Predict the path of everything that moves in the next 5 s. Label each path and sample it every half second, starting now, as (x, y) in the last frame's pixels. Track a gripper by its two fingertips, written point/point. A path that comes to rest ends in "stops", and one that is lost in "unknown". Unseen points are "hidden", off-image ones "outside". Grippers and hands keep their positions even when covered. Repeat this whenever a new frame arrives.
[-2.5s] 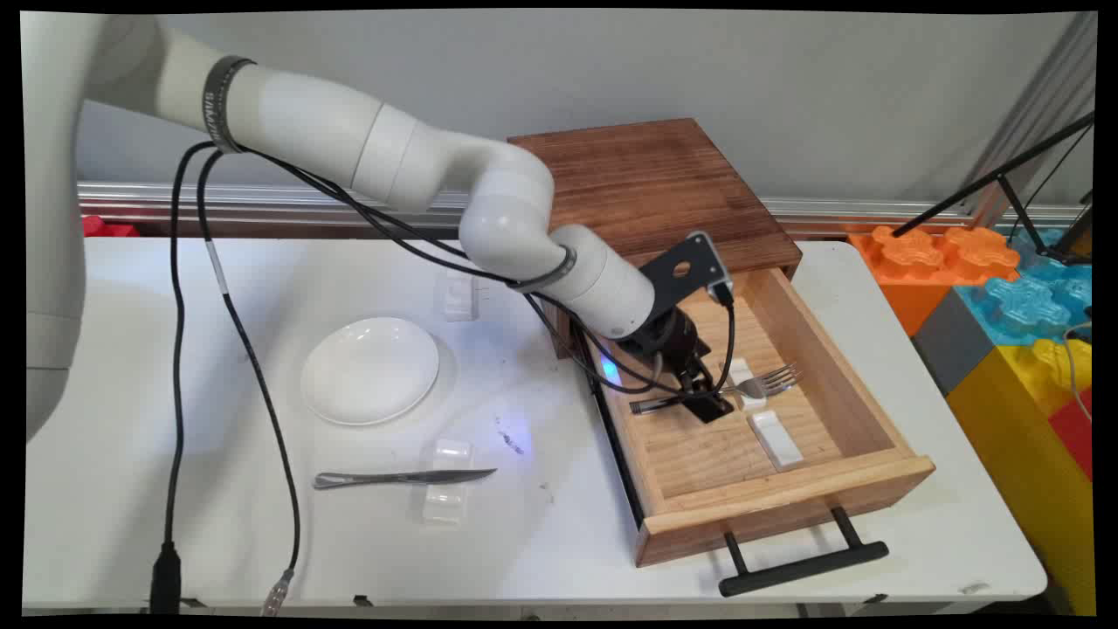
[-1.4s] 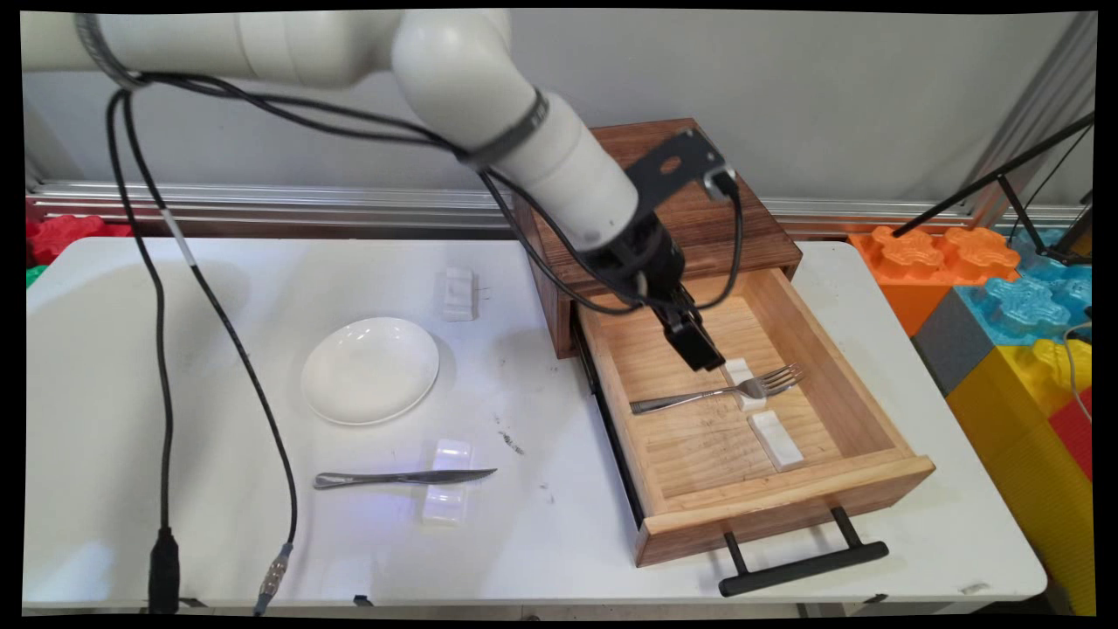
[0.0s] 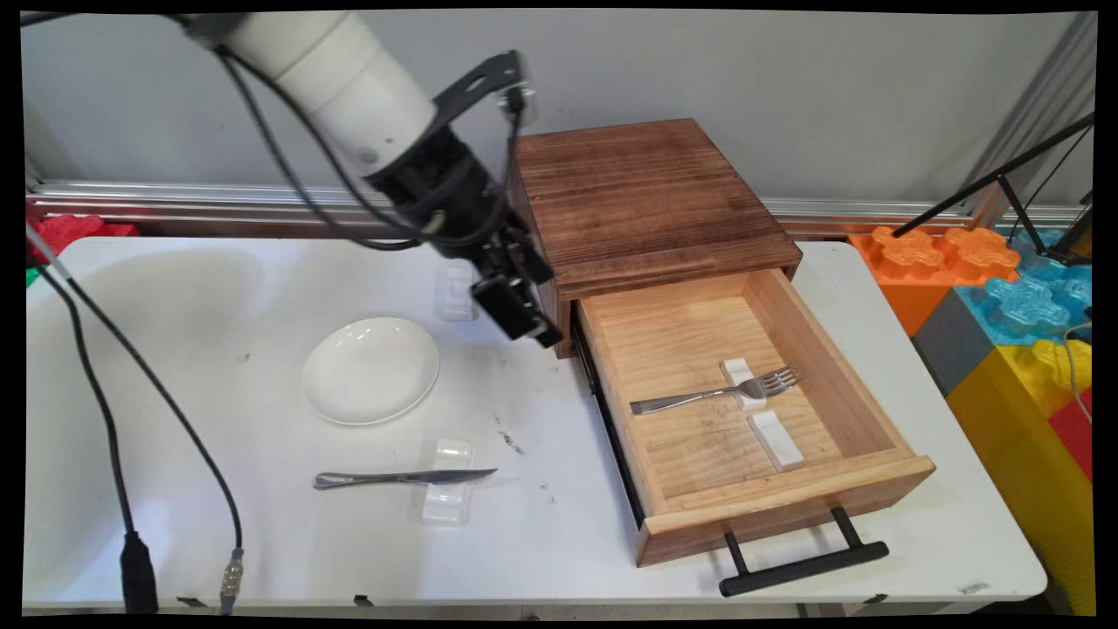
black robot gripper: (554, 341)/(547, 274) (473, 372)/(479, 305) (415, 404)/(430, 335) (392, 435)/(410, 365) (369, 465)/(390, 394) (357, 488)/(378, 416) (362, 500)/(383, 428) (371, 508)/(391, 436) (381, 511)/(401, 439) (389, 508)/(409, 447) (401, 496)/(411, 464)

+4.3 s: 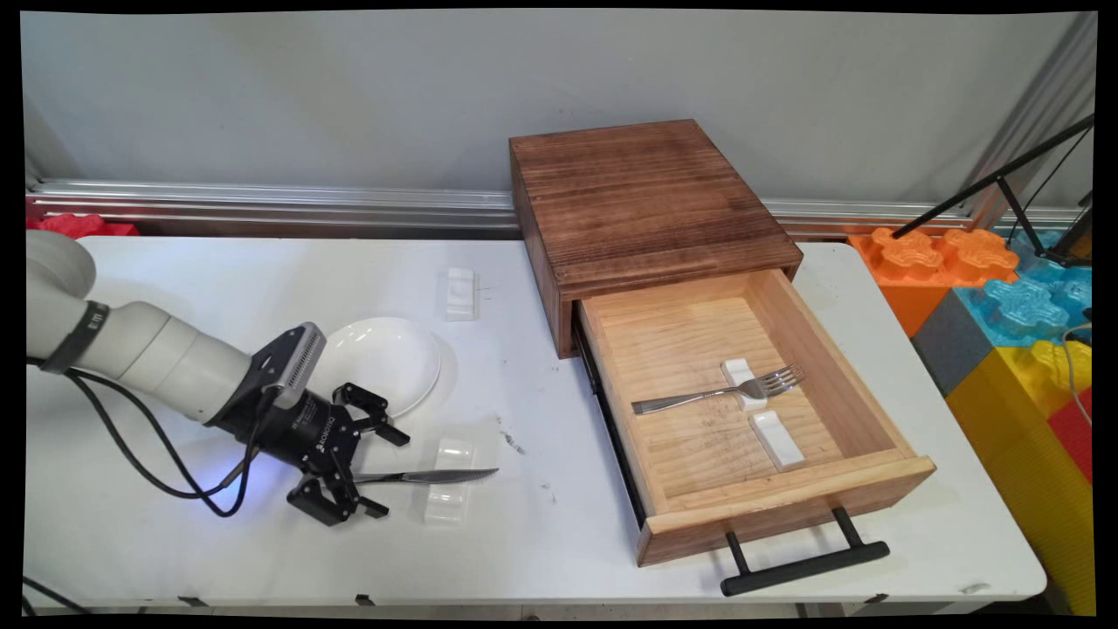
silver table knife: (405, 477) (405, 477) (404, 476) (406, 464) (419, 441) (453, 415) (508, 398) (580, 388) (647, 388) (704, 391) (738, 400)
black robot gripper: (384, 512)/(407, 440) (399, 500)/(412, 462) (402, 487)/(409, 468) (405, 471)/(410, 459) (417, 449)/(421, 436) (450, 426)/(454, 411) (507, 409)/(510, 394) (580, 401)/(581, 385) (648, 400)/(646, 384) (706, 403)/(702, 385) (741, 411)/(735, 395)

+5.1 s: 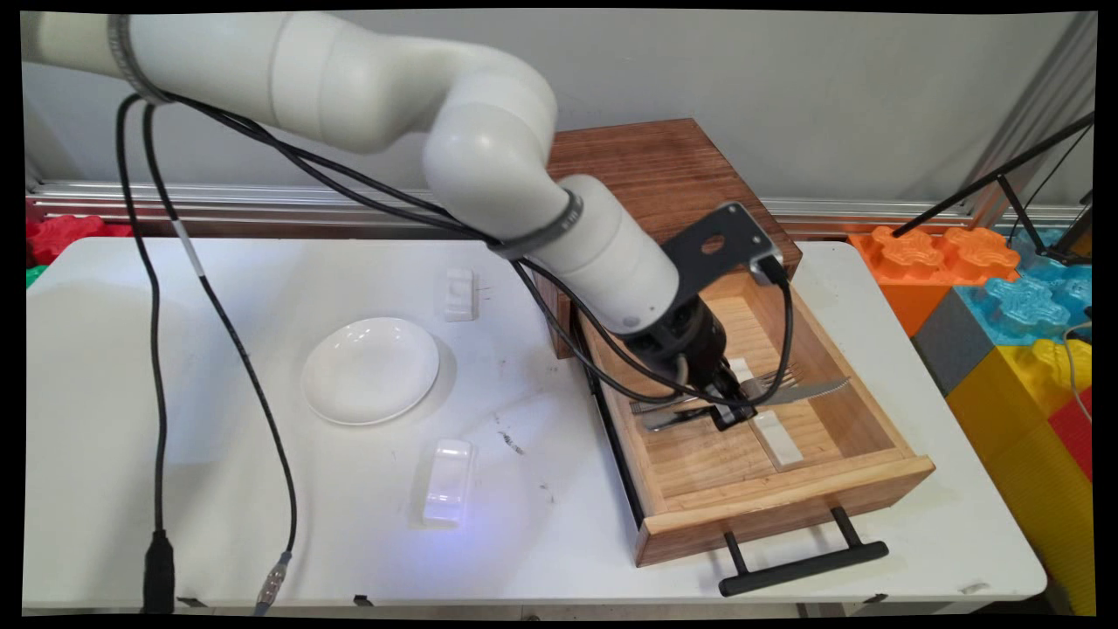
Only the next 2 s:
silver table knife: (746, 404) (756, 422) (751, 435) (747, 445) (743, 453)
black robot gripper: (748, 414)/(742, 398) (754, 435)/(749, 418) (753, 448)/(748, 432) (751, 456)/(746, 440) (750, 462)/(744, 446)

